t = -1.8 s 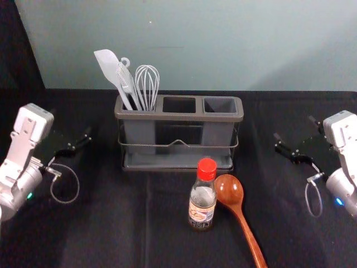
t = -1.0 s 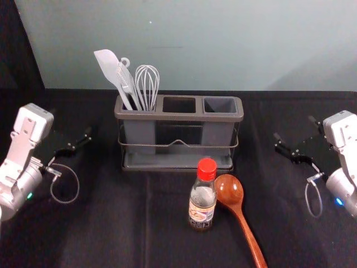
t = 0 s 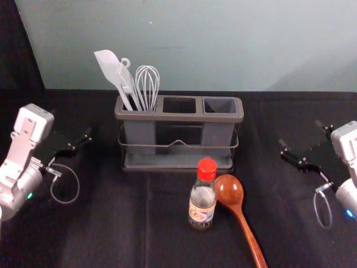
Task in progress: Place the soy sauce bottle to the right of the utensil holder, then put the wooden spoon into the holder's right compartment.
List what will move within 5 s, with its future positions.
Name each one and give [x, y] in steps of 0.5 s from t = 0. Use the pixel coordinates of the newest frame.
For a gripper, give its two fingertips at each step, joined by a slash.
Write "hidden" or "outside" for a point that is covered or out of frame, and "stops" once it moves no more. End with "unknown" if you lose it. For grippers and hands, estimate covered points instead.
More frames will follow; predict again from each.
soy sauce bottle with red cap: [203, 195] [203, 195] [203, 195] [203, 195] [203, 195] [203, 195] [204, 193] [230, 180] [256, 166] [274, 151] [265, 137]
robot's right gripper: [285, 143]/[318, 124] [277, 165]/[314, 143] [250, 188]/[289, 163] [213, 192]/[249, 166] [185, 174]/[219, 150] [184, 168]/[212, 149] [193, 162]/[206, 153] [228, 128]/[242, 120] [273, 124]/[288, 117] [277, 115]/[290, 111] [265, 98]/[277, 94]

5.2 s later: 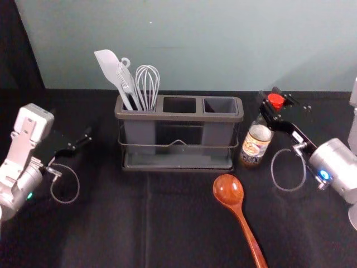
soy sauce bottle with red cap: [261, 132] [257, 129] [256, 131] [252, 133] stops
robot's right gripper: [262, 95]/[274, 92] [259, 93]/[271, 90] [258, 95]/[270, 92] [260, 85]/[287, 78] [258, 93]/[291, 82] [234, 140]/[267, 123] [222, 158]/[258, 143] [220, 171]/[256, 155] [219, 174]/[255, 155] [220, 175]/[255, 158] [218, 192]/[249, 174]

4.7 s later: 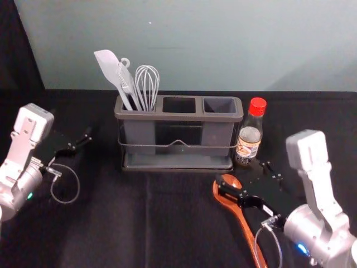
wooden spoon: [239, 216] [239, 216] [239, 216] [239, 216] [239, 216] [239, 216] [240, 215] [241, 213] [242, 212] [246, 202] [256, 180]
robot's right gripper: [220, 179]/[253, 163] [215, 196]/[245, 177] [215, 196]/[244, 179] [215, 196]/[243, 179] [215, 195]/[243, 178] [214, 196]/[242, 179] [213, 196]/[241, 179] [212, 196]/[240, 180] [215, 195]/[239, 181] [219, 187]/[244, 171] [230, 159]/[258, 141]

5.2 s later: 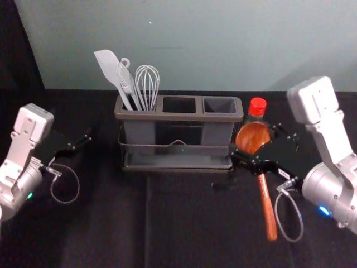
wooden spoon: [259, 171] [267, 147] [267, 147] [265, 110] [252, 63] [233, 38] [226, 39] [224, 57] [222, 77] [221, 92] [220, 97]
robot's right gripper: [234, 147]/[264, 128] [245, 121]/[279, 102] [244, 121]/[278, 102] [245, 115]/[280, 95] [227, 38]/[261, 12] [208, 13]/outside [208, 10]/outside [205, 36]/[238, 17] [204, 54]/[236, 35] [203, 64]/[234, 46] [202, 70]/[233, 52]

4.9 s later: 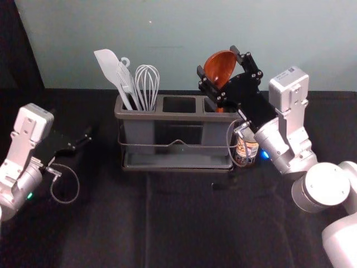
wooden spoon: [220, 97] [220, 99] [211, 109] stops
robot's right gripper: [202, 69]/[233, 51] [202, 73]/[234, 53] [208, 50]/[247, 29] [231, 30]/[274, 9] [282, 36]/[326, 14] [293, 82]/[333, 64] [290, 105]/[326, 88] [286, 113]/[321, 96] [282, 118]/[316, 100] [281, 123]/[314, 105] [281, 123]/[314, 105]

